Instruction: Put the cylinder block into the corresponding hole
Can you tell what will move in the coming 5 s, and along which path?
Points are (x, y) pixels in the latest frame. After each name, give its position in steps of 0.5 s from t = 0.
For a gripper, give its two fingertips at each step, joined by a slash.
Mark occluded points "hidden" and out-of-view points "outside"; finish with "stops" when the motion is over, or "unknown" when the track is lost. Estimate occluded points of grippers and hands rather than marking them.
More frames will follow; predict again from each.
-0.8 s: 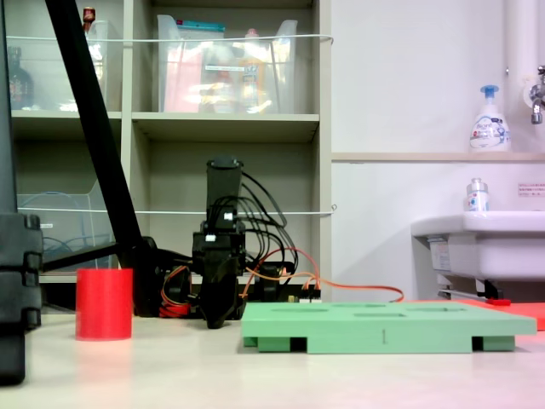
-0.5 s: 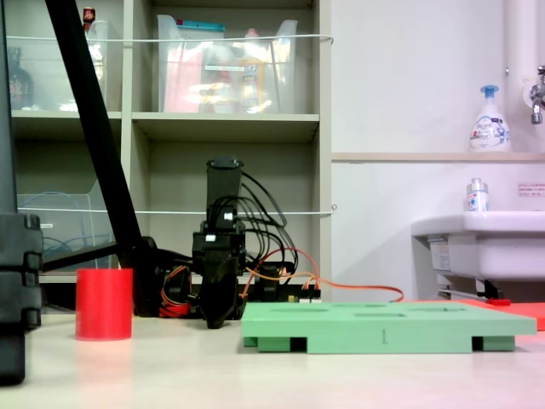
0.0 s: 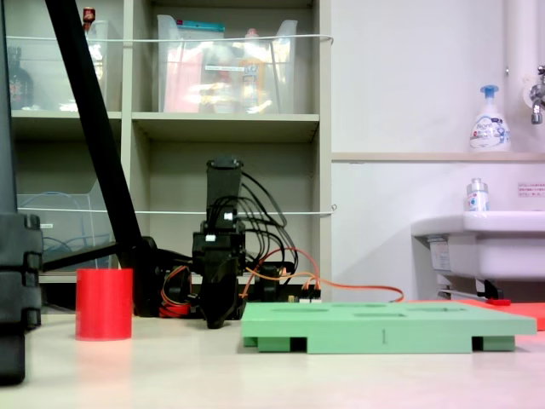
red cylinder block: (104, 304) (104, 304) (104, 304) (104, 304) (104, 304) (102, 305) (105, 305) (116, 292) (146, 272) (206, 270) (266, 267)
gripper: (225, 365)/(224, 341) (206, 349)/(224, 307) (184, 327)/(220, 278) (159, 347)/(207, 274) (119, 368)/(162, 293) (91, 370)/(139, 291) (96, 356)/(130, 302) (102, 353)/(136, 300) (141, 286)/(179, 233) (258, 276)/(299, 225) (280, 297)/(322, 247)

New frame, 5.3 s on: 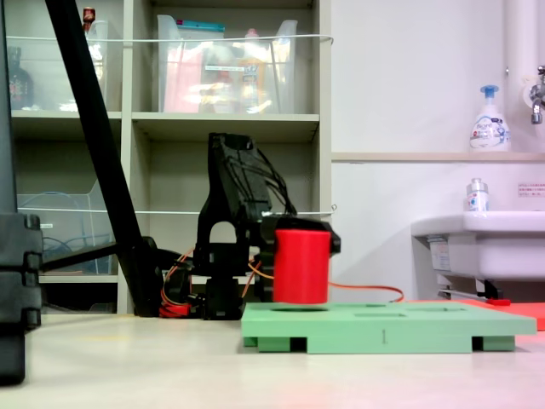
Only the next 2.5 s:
red cylinder block: (301, 266) (301, 281) (300, 297) (300, 303) stops
gripper: (289, 308)/(332, 259) (289, 323)/(333, 274) (287, 345)/(333, 297) (263, 322)/(324, 252) (246, 239)/(258, 191) (222, 357)/(217, 333)

